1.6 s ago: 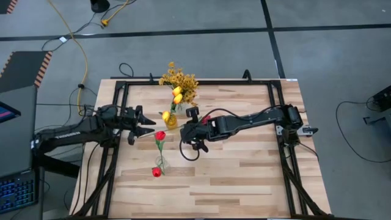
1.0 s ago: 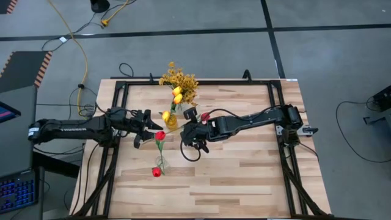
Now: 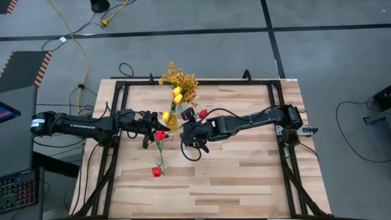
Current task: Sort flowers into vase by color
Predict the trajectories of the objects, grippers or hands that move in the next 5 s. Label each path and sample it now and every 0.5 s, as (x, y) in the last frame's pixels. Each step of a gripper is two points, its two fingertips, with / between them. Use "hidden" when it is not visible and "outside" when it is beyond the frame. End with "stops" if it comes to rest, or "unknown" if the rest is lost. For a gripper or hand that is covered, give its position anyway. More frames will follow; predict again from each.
red tulip with green stem: (178, 128) (177, 128) (175, 128) (173, 128) (174, 127) (174, 127) (175, 127) (175, 128) (169, 132) (159, 135) (151, 130)
robot's left gripper: (170, 130)/(169, 135) (170, 130)/(169, 135) (170, 128)/(169, 133) (170, 129)/(169, 133) (172, 130)/(171, 133) (172, 131)/(172, 131) (172, 131)/(172, 131) (170, 133)/(170, 133) (161, 135)/(161, 135) (149, 140)/(149, 140) (142, 138)/(142, 138)
robot's right gripper: (184, 126)/(183, 125) (181, 126)/(180, 125) (179, 125)/(178, 125) (177, 125)/(176, 124) (177, 126)/(176, 125) (177, 126)/(176, 125) (178, 128)/(175, 124) (183, 127)/(181, 122) (194, 124)/(193, 118) (210, 115)/(210, 109) (212, 112)/(212, 106)

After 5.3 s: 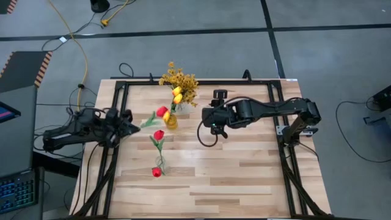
red tulip with green stem: (147, 123) (133, 108) (130, 110) (136, 115) (146, 123) (156, 131) (167, 137) (169, 140) (172, 144) stops
robot's left gripper: (140, 129)/(140, 129) (133, 117)/(133, 117) (134, 119)/(134, 119) (138, 123)/(138, 123) (147, 132)/(147, 132) (158, 142)/(158, 142) (164, 145)/(164, 145) (163, 148)/(163, 148) (169, 148)/(169, 148) stops
robot's right gripper: (209, 110)/(210, 104) (208, 109)/(209, 102) (207, 106)/(208, 99) (207, 106)/(208, 99) (207, 106)/(208, 99) (207, 106)/(208, 99) (207, 106)/(208, 99) (207, 106)/(208, 99) (207, 106)/(208, 99) (201, 113)/(202, 106) (198, 137)/(197, 130)

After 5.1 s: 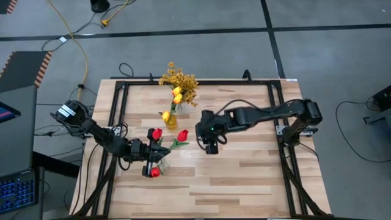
robot's right gripper: (197, 141)/(197, 134) (189, 148)/(188, 141) (180, 146)/(179, 138) (175, 147)/(174, 139) (176, 150)/(174, 142) (176, 151)/(175, 143) (176, 155)/(176, 147) (170, 158)/(170, 150) (173, 151)/(174, 143) (171, 153)/(172, 145) (171, 150)/(171, 149)

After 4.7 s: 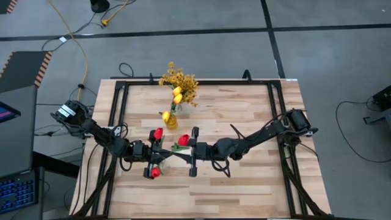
red tulip with green stem: (175, 149) (174, 150) (173, 151) (171, 150) (170, 149) (171, 150) (173, 152) (171, 150) (169, 152) stops
robot's left gripper: (172, 154)/(172, 154) (173, 153)/(172, 154) (171, 149)/(170, 156) (164, 149)/(163, 157) (163, 148)/(161, 156) (163, 148)/(161, 156) (163, 148)/(161, 156) (162, 147)/(161, 155) (161, 146)/(160, 154) (157, 142)/(155, 150) (149, 136)/(148, 144)
robot's right gripper: (171, 152)/(172, 146) (171, 151)/(171, 151) (171, 152)/(171, 151) (170, 152)/(170, 151) (170, 150)/(170, 149) (170, 151)/(170, 149) (170, 153)/(170, 147) (166, 150)/(166, 145) (165, 145)/(165, 140) (165, 151)/(165, 143) (168, 151)/(168, 140)

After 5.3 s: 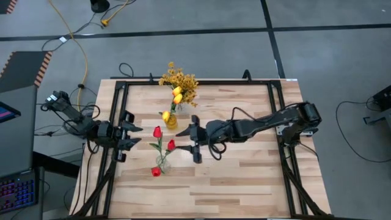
robot's left gripper: (143, 129)/(142, 137) (133, 114)/(133, 122) (131, 108)/(131, 109) (140, 119)/(140, 119) (147, 120)/(147, 120) (148, 116)/(148, 116) stops
robot's right gripper: (176, 147)/(176, 136) (206, 133)/(205, 121) (244, 107)/(244, 104) (237, 117)/(237, 116) (229, 120)/(229, 119) (231, 119)/(231, 118) (237, 120)/(237, 120) (243, 116)/(243, 116) (250, 110)/(250, 110) (247, 111)/(247, 110) (244, 114)/(244, 114)

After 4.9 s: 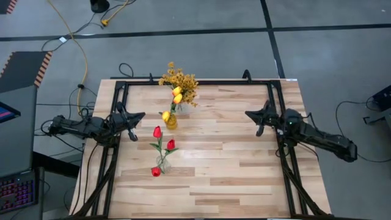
robot's left gripper: (145, 114)/(146, 114) (149, 119)/(149, 119) (151, 129)/(151, 129) (152, 122)/(152, 122) stops

